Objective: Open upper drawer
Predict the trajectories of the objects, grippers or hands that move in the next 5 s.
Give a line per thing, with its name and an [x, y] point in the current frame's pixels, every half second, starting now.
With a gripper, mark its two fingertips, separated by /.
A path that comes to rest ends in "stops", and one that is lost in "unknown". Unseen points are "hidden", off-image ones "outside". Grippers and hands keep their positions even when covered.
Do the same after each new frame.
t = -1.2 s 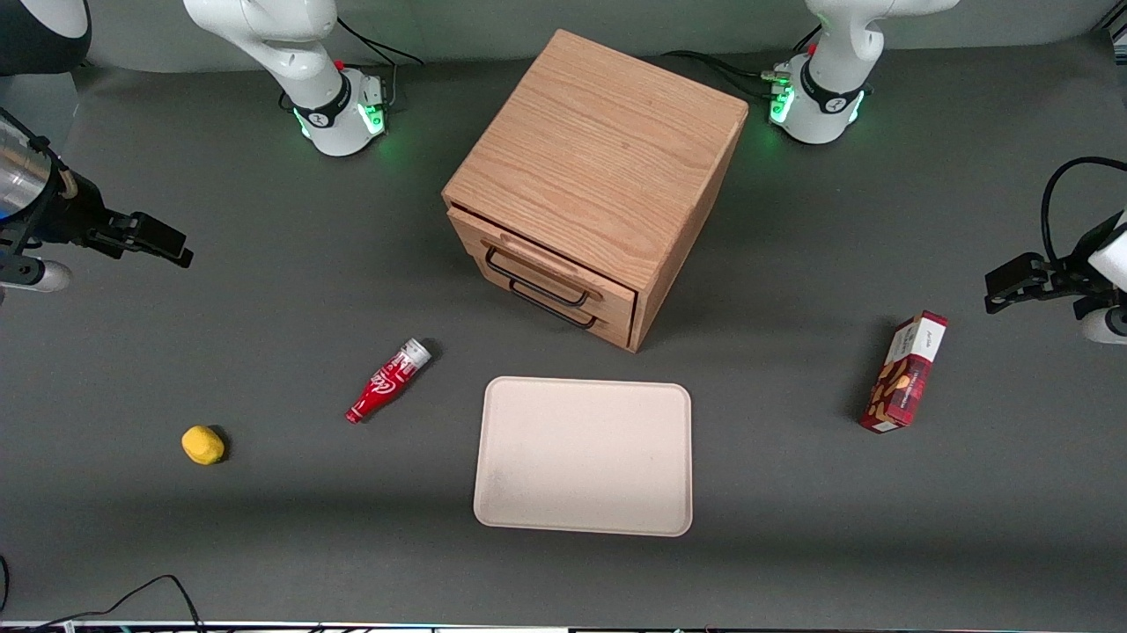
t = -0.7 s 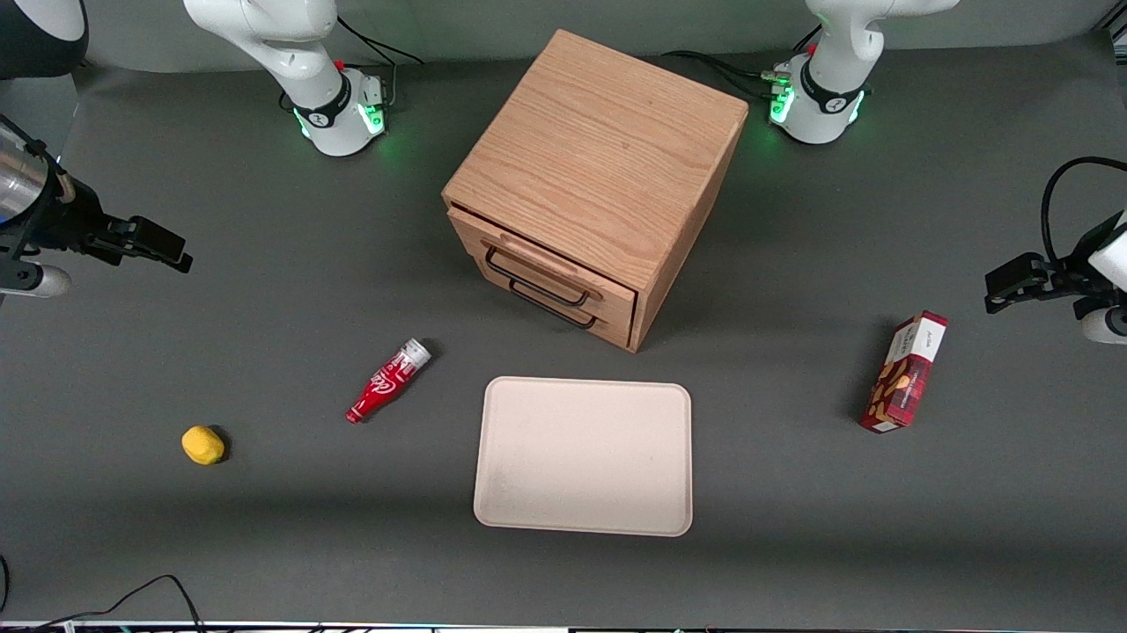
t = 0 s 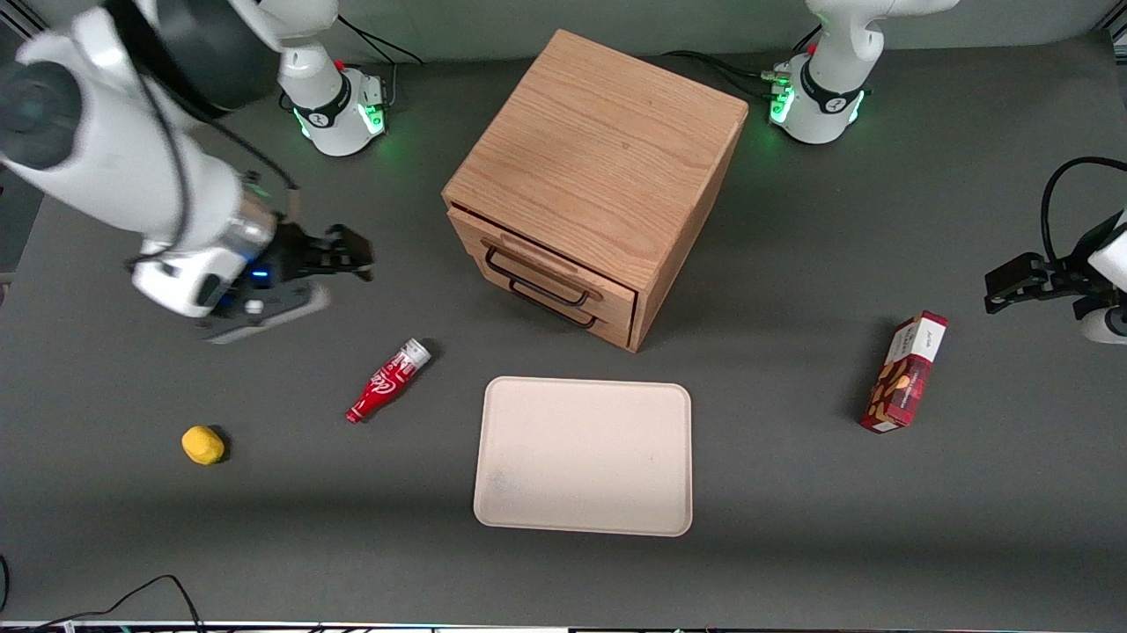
wooden upper drawer with black handle: [583, 193] [583, 193] [583, 193] [583, 193] [583, 193] [583, 193] [568, 222] [545, 263] [525, 299] [515, 317] [511, 325]
gripper: [305, 298]/[368, 275] [426, 308]/[479, 273] [468, 319]/[511, 275] [488, 323]/[527, 278] [507, 330]/[544, 285] [512, 327]/[548, 282] [498, 344]/[533, 299] [449, 385]/[486, 339] [399, 422]/[437, 372] [380, 437]/[419, 387] [341, 442]/[388, 392]

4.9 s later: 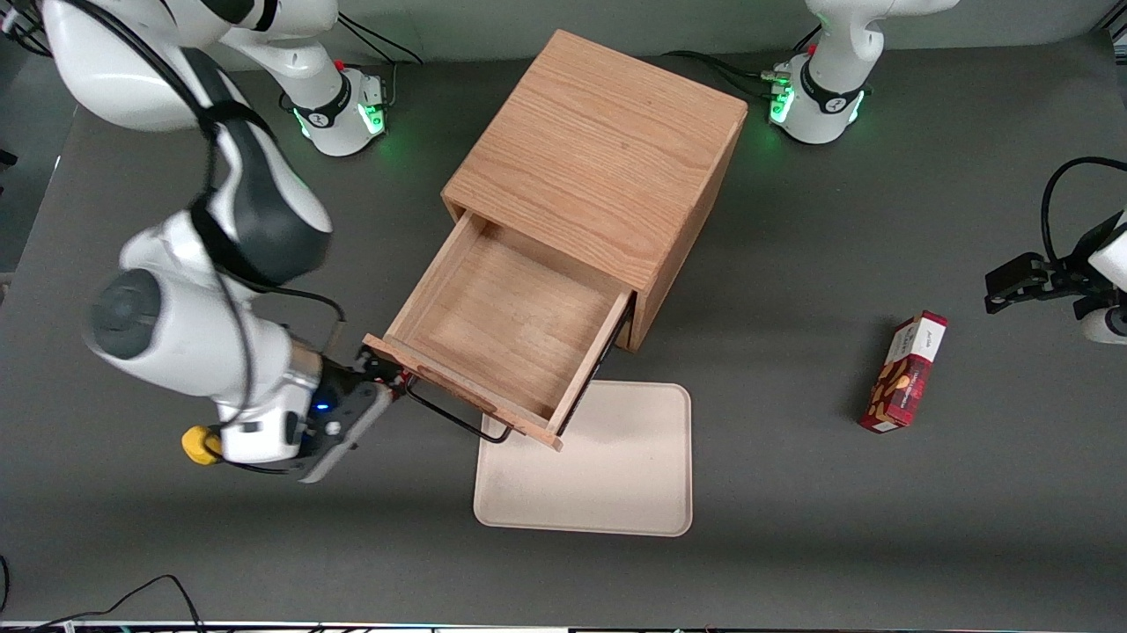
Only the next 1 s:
gripper: [356, 442]/[401, 392] [196, 374]/[260, 337] [142, 247]/[211, 247]

